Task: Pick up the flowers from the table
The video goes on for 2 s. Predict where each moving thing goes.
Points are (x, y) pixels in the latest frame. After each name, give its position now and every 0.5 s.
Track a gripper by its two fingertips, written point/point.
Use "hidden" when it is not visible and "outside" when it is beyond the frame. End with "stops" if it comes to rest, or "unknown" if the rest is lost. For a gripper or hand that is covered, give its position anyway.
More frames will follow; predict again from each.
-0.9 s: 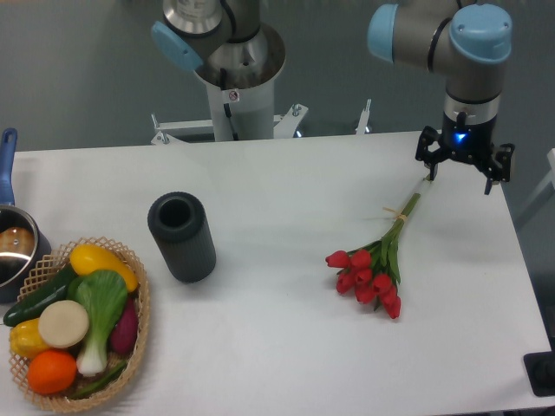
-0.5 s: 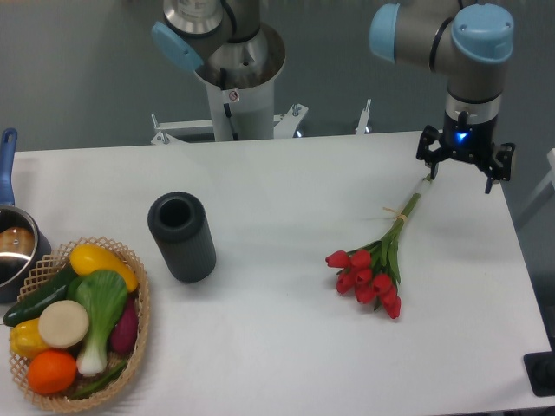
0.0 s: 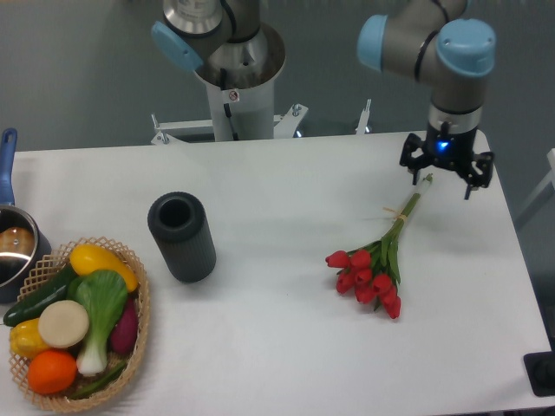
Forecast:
robot gripper: (415, 185)/(467, 199) (382, 204)/(428, 222) (384, 213)/(418, 227) (386, 223)/(408, 232) (388, 233)/(398, 237)

